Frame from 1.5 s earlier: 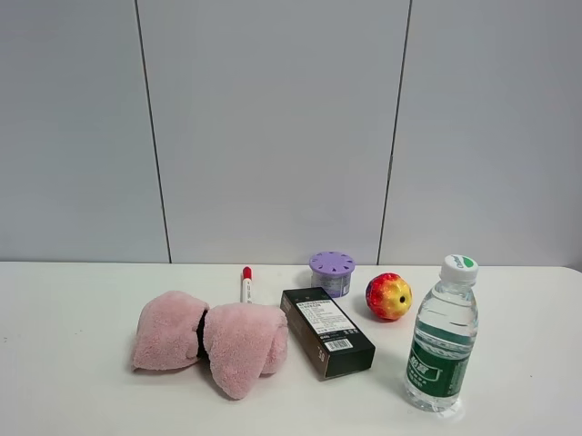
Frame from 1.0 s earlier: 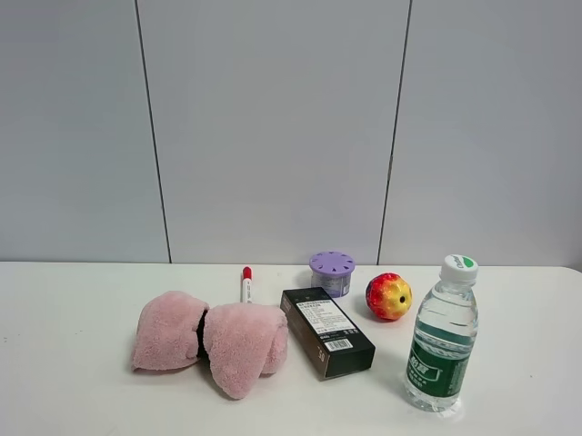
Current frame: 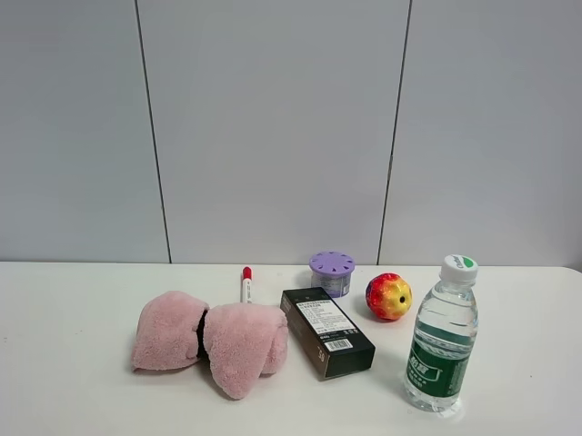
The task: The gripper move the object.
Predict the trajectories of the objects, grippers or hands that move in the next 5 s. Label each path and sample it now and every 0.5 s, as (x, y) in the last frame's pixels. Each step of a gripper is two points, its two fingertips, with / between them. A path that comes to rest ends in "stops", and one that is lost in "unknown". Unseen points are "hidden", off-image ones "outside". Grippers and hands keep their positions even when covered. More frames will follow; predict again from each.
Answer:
black robot gripper: outside outside outside (509, 338)/(512, 334) (478, 362)/(480, 358) (452, 366)/(462, 358) (444, 372)/(474, 348) (448, 375)/(501, 323) (443, 370)/(503, 321) (430, 372)/(488, 325) (420, 362)/(479, 316)

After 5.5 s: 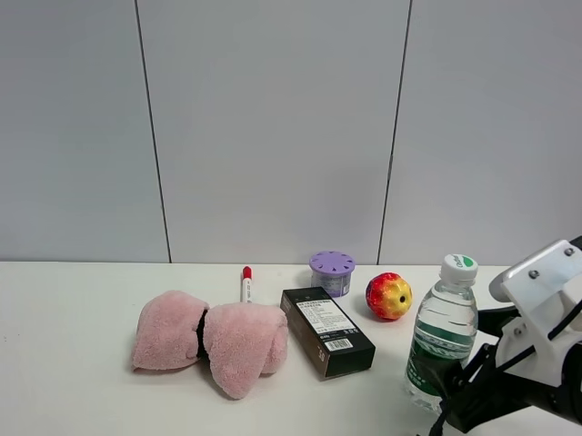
clear water bottle with green label: (443, 337) (443, 337) (443, 337) (443, 337) (442, 336) (441, 336) (432, 329) (388, 235) (292, 122) (210, 164) (187, 222)
black robot gripper: (413, 358)/(469, 313) (405, 380)/(461, 330) (403, 373)/(459, 324) (406, 369)/(459, 324) (405, 363)/(455, 325) (403, 357)/(451, 325) (395, 349)/(441, 320) (349, 264)/(395, 243) (259, 151)/(307, 144) (182, 187)/(226, 184) (164, 245)/(206, 239)

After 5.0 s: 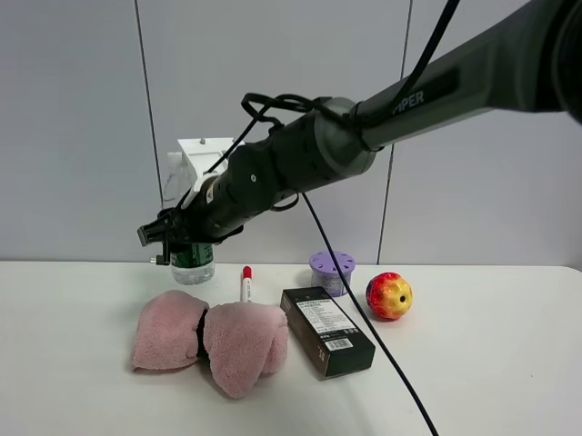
clear water bottle with green label: (186, 222) (193, 227) (201, 242) (203, 245) (206, 249) stops
black robot gripper: (164, 244)/(206, 239) (172, 251)/(212, 244) (179, 263)/(220, 255) (179, 259)/(226, 250) (180, 255)/(231, 246) (180, 251)/(237, 241) (194, 197)/(254, 188) (268, 160)/(338, 141) (445, 166)/(529, 154) outside outside

